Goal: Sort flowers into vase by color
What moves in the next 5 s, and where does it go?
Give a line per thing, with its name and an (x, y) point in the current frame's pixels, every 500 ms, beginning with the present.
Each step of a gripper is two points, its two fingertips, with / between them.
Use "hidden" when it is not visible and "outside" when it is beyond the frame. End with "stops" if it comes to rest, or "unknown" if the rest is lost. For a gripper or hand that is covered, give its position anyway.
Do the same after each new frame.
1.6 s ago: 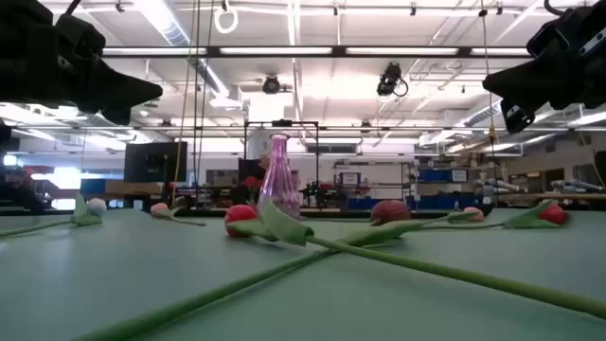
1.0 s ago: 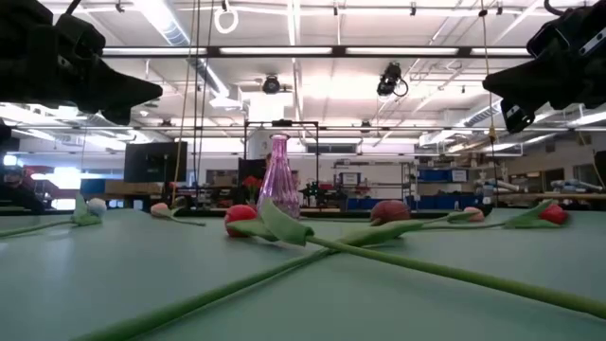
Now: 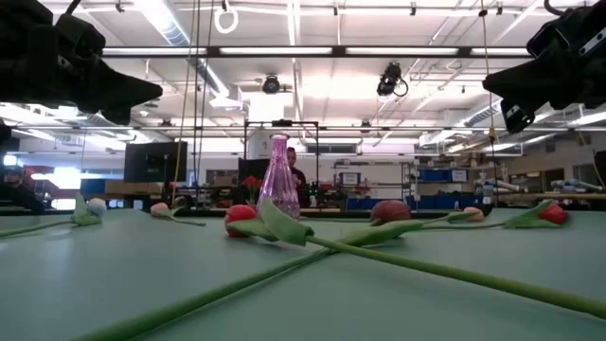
robot's left gripper: (160, 91)/(158, 90) (160, 92)/(158, 90) (160, 91)/(159, 89) (165, 74)/(165, 70) (172, 62)/(172, 58) (184, 75)/(184, 74) (189, 91)/(190, 90) (179, 105)/(179, 105) (168, 117)/(169, 116) stops
robot's right gripper: (487, 82)/(484, 86) (487, 82)/(484, 86) (487, 82)/(484, 86) (469, 57)/(468, 62) (450, 83)/(450, 84) (394, 83)/(396, 86) (411, 142)/(414, 144) (502, 167)/(504, 167) (575, 159)/outside outside outside

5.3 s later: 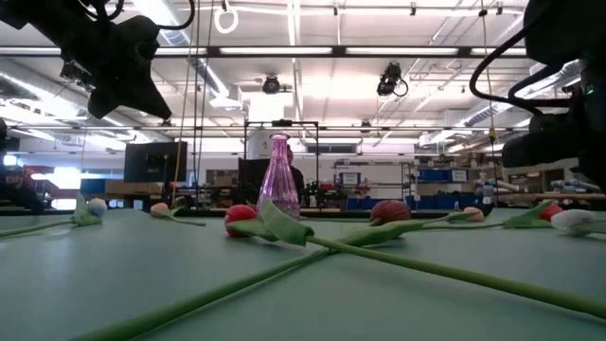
white tulip: (583, 223) (511, 169) (392, 102) (313, 61) (296, 58) (285, 59) (280, 67) (276, 92) (281, 112) stops
robot's left gripper: (170, 115)/(170, 113) (172, 111)/(173, 110) (184, 96)/(184, 95) (204, 60)/(205, 59) (195, 44)/(195, 41) (200, 21)/(202, 7) (201, 23)/(204, 10) (200, 35)/(203, 22) (188, 74)/(194, 61) (103, 155)/(124, 146) (73, 189)/(99, 186)
robot's right gripper: outside (469, 147)/(470, 147) (363, 72)/(364, 73) (297, 8)/(298, 9) outside/(290, 1) (288, 9)/(289, 10) (276, 35)/(276, 36) (272, 75)/(272, 76) (275, 82)/(283, 93) (324, 77)/(336, 93) (343, 40)/(353, 59)

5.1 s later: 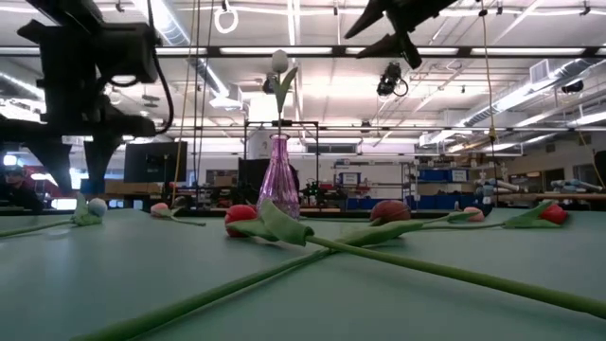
blue and white tulip: (68, 219) (68, 219) (72, 223) (116, 150) (158, 75) (198, 48) (221, 49) (225, 48) (241, 61) (278, 67) (290, 63)
robot's left gripper: (69, 194)/(96, 193) (76, 216)/(104, 216) (89, 229)/(99, 229) (143, 164)/(145, 163) outside outside outside outside outside outside outside
robot's right gripper: (346, 37)/(356, 56) (351, 41)/(361, 59) (350, 36)/(358, 55) (350, 31)/(357, 52) outside outside outside outside outside outside outside

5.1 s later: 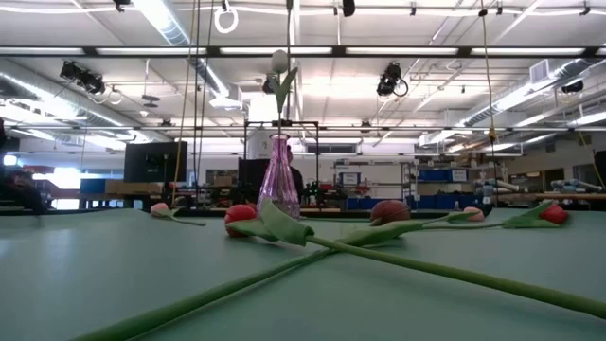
blue and white tulip: (289, 62) (291, 62) (285, 69) (285, 72) (286, 75) (286, 99) (289, 101) (297, 104) (301, 105) stops
robot's left gripper: outside outside outside outside outside outside outside outside outside outside (202, 1)/outside
robot's right gripper: outside outside outside outside (284, 34)/(284, 35) (284, 42)/(290, 52) (287, 26)/(300, 49) (302, 39)/(318, 55) (303, 20)/(318, 33) outside/(381, 2) (381, 37)/(396, 52)

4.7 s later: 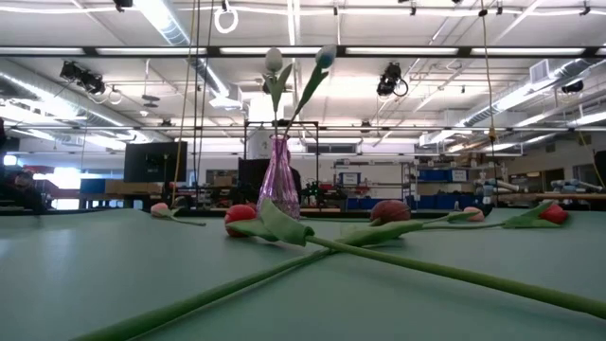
dark maroon tulip: (275, 269) (275, 269) (275, 269) (283, 264) (327, 236) (370, 209) (362, 84) hidden hidden (396, 46) (398, 63)
red tulip: (383, 255) (383, 255) (383, 255) (375, 251) (330, 234) (285, 217) (257, 173) (171, 217) (130, 244) stops
robot's left gripper: outside (227, 58)/(233, 34) (278, 157)/(299, 132) (341, 203)/(376, 185) (341, 250)/(373, 242) (389, 228)/(390, 227) (382, 68)/(383, 67) outside outside outside outside
robot's right gripper: outside/(397, 2) (400, 66)/(416, 79) (465, 96)/(479, 110) (503, 121)/(516, 143) (519, 103)/(528, 128) (502, 94)/(508, 118) (456, 12)/(457, 46) outside outside outside outside

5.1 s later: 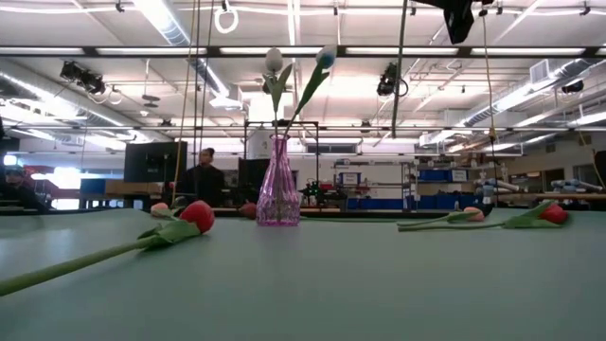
dark maroon tulip: (399, 68) (342, 68) (302, 67) (280, 69) (285, 77) (279, 99) (286, 108) stops
robot's left gripper: outside outside outside outside outside outside outside (188, 4)/outside (181, 43)/(182, 31) (175, 66)/(180, 55) (174, 73)/(181, 64)
robot's right gripper: outside (336, 8)/(336, 9) (278, 7)/(278, 8) (280, 28)/(281, 29) (279, 57)/(281, 58) (276, 60)/(282, 70) (302, 52)/(311, 75) (364, 91)/(379, 105) (370, 153)/(388, 163) (346, 195)/(362, 203) (325, 211)/(331, 215)

